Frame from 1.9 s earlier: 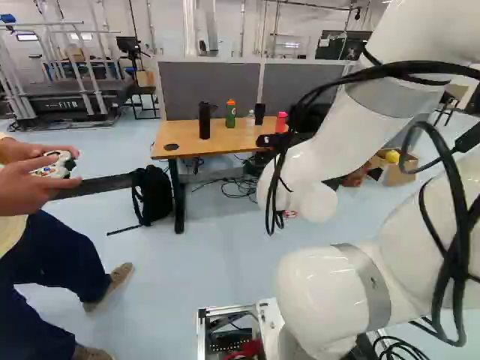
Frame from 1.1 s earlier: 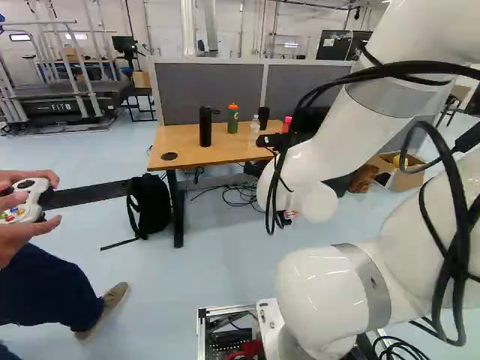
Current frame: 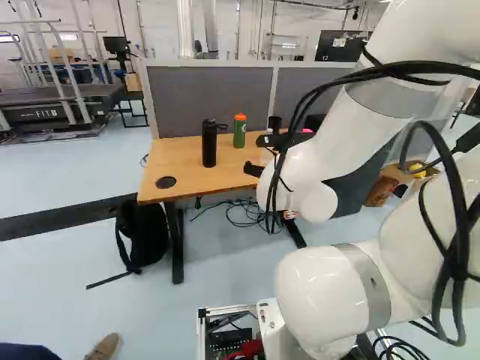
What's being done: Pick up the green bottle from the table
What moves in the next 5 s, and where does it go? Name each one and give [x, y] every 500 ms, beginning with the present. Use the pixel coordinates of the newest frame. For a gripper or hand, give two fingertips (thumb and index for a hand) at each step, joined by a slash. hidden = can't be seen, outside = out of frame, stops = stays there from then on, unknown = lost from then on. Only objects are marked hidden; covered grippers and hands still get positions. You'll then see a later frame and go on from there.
robot's right gripper: [248, 163]/[281, 162] [248, 163]/[281, 162] [249, 160]/[281, 158] [248, 148]/[280, 147] [247, 136]/[279, 135] [245, 123]/[277, 123] [240, 111]/[271, 111] [234, 99]/[263, 99] [228, 96]/[256, 95] [224, 105]/[251, 105] [225, 117]/[251, 117]

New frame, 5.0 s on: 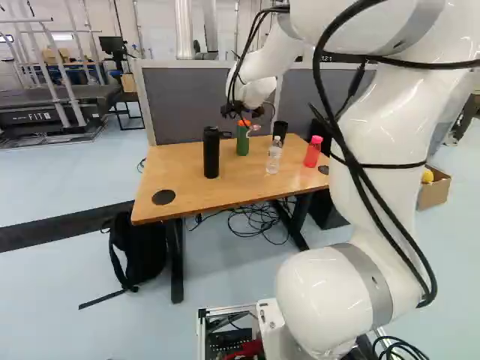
green bottle with orange cap: [243, 137] [243, 137] [243, 137] [243, 137] [243, 137] [243, 138] [243, 134] [244, 127] [244, 121] [246, 116] [246, 113]
robot's right gripper: [225, 117]/[251, 117] [226, 131]/[251, 134] [228, 132]/[253, 135] [230, 129]/[254, 132] [231, 130]/[254, 133] [236, 132]/[247, 134] [236, 128]/[248, 129] [237, 122]/[248, 123] [237, 116]/[249, 117] [238, 109]/[250, 111] [239, 104]/[251, 106]

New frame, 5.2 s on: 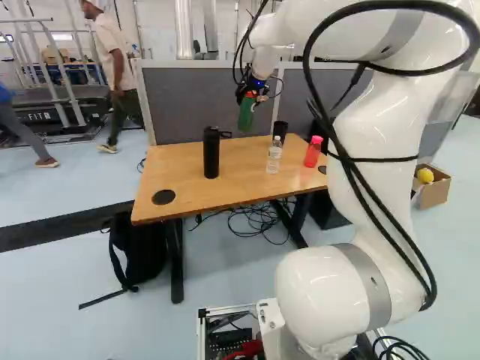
green bottle with orange cap: [247, 112] [247, 112] [249, 114] [250, 115] [250, 115] [250, 115] [250, 115] [250, 117] [253, 123] [255, 130] [258, 137]
hand on the left: outside outside outside outside outside [14, 237]/[49, 253] [35, 213]/[69, 228] [35, 212]/[67, 230] [30, 221]/[62, 238] [23, 231]/[57, 247] [17, 241]/[52, 256]
hand on the right: outside outside outside outside outside [3, 216]/[47, 216] [10, 198]/[65, 197] [13, 197]/[65, 199] [14, 200]/[63, 204] [15, 204]/[61, 209] [17, 208]/[59, 214]
robot's right gripper: [239, 104]/[251, 106] [239, 105]/[252, 107] [240, 106]/[253, 109] [241, 108]/[254, 110] [241, 108]/[254, 110] [241, 108]/[254, 110] [241, 108]/[255, 111] [242, 110]/[256, 112] [243, 113]/[257, 115] [246, 120]/[260, 122] [249, 130]/[263, 131]

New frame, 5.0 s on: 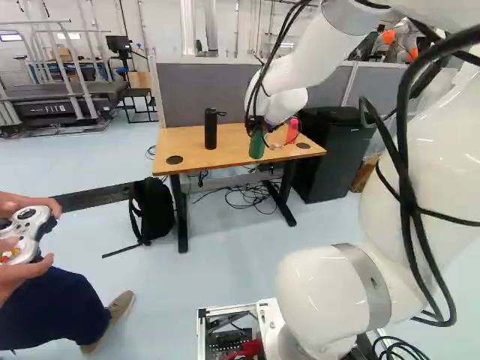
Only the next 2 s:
green bottle with orange cap: [258, 137] [262, 153] [265, 164] [267, 170] [269, 175]
hand on the left: [17, 241]/[52, 256] [15, 266]/[47, 280] [11, 272]/[47, 282] [5, 266]/[49, 267] [0, 261]/[51, 256]
hand on the right: [17, 208]/[59, 214] [14, 223]/[56, 231] [10, 224]/[54, 231] [6, 216]/[53, 220] [2, 210]/[52, 211]
robot's right gripper: [249, 130]/[263, 131] [252, 142]/[267, 142] [254, 151]/[269, 151] [255, 158]/[270, 157] [256, 161]/[271, 161]

